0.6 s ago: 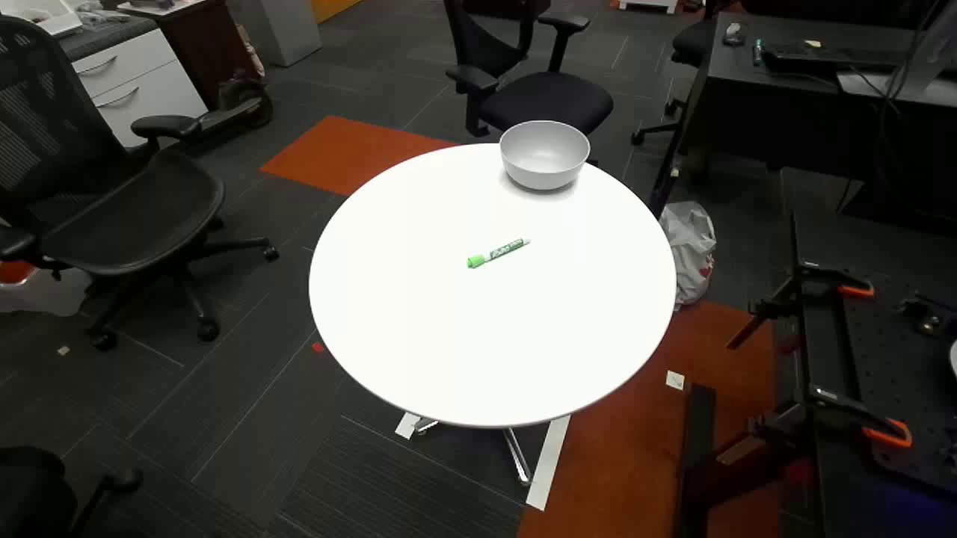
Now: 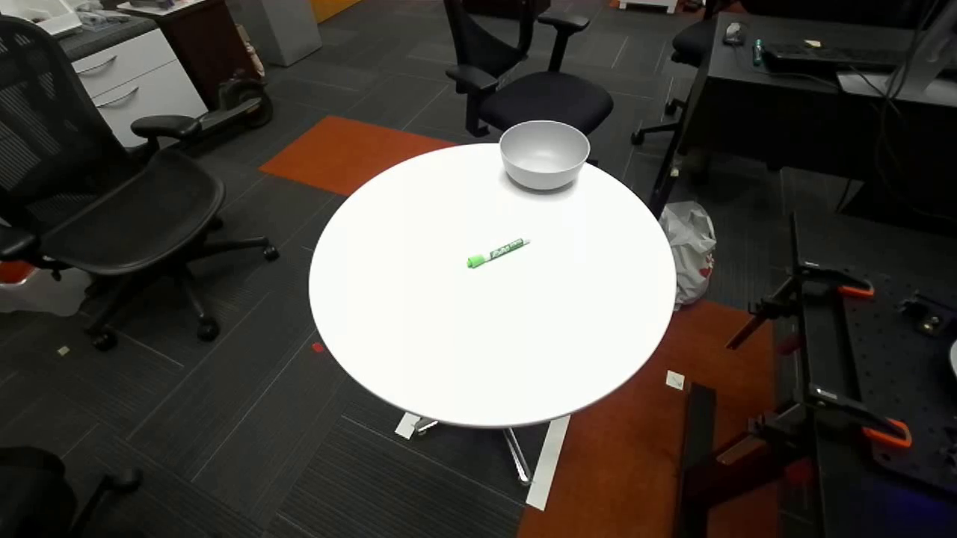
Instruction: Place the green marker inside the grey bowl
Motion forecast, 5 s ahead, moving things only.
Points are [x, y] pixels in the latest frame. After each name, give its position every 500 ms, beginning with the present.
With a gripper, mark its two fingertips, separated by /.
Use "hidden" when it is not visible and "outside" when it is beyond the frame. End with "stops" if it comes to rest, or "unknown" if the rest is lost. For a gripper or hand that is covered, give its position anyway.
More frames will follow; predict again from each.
gripper: outside [771, 66]/[862, 124] [610, 127]/[655, 180] [542, 165]/[573, 216] [529, 175]/[555, 218] [547, 186]/[578, 220] [546, 188]/[579, 222] [521, 196]/[560, 226] [492, 212]/[531, 239] [479, 227]/[516, 251] [479, 236]/[503, 252]

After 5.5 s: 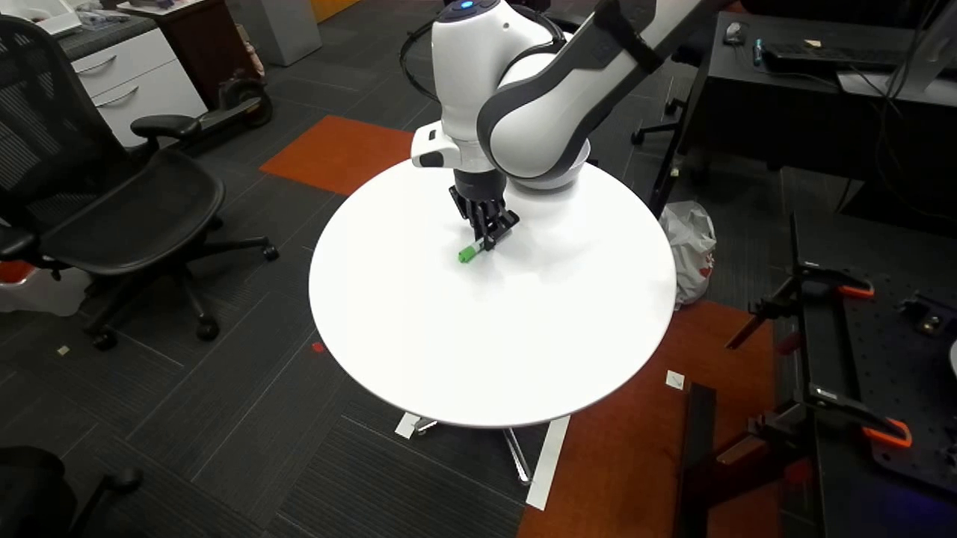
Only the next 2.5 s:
green marker: [486, 244] [470, 189] [499, 118] [511, 136] [523, 153] [532, 167]
gripper: [482, 241]/[489, 246] [465, 191]/[471, 198] [496, 118]/[499, 126] [525, 108]/[526, 114] [530, 100]/[530, 115] [532, 87]/[532, 117]

